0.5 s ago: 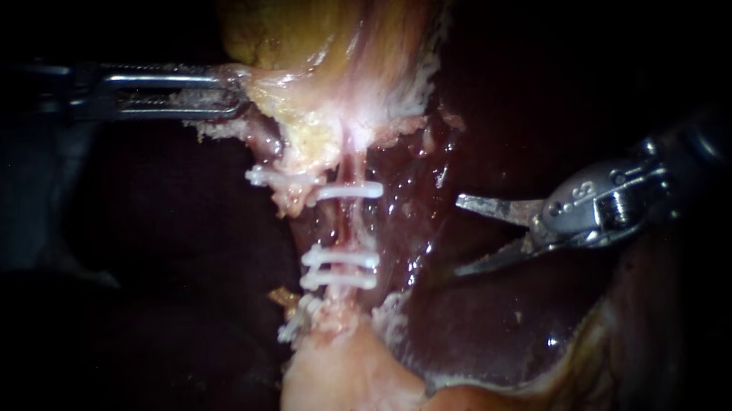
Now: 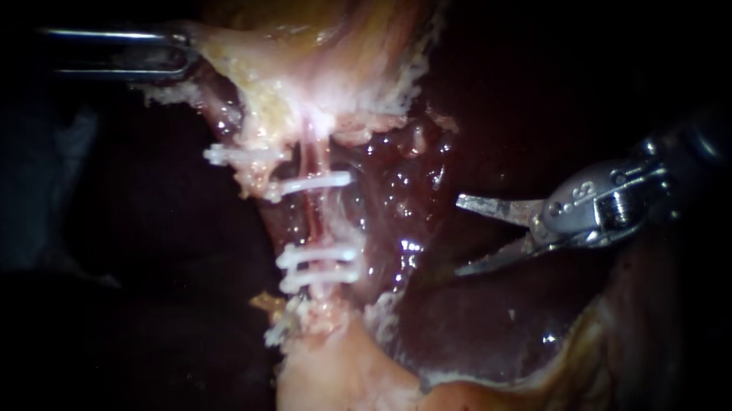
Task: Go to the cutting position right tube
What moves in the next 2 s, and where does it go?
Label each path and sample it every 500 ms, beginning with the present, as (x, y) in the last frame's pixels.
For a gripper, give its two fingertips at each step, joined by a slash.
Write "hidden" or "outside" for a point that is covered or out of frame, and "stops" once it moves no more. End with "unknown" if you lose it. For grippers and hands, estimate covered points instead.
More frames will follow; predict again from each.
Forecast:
right gripper: (457, 201)/(455, 272) (404, 179)/(400, 248) (347, 191)/(333, 251) (291, 200)/(281, 256) (253, 203)/(250, 259)

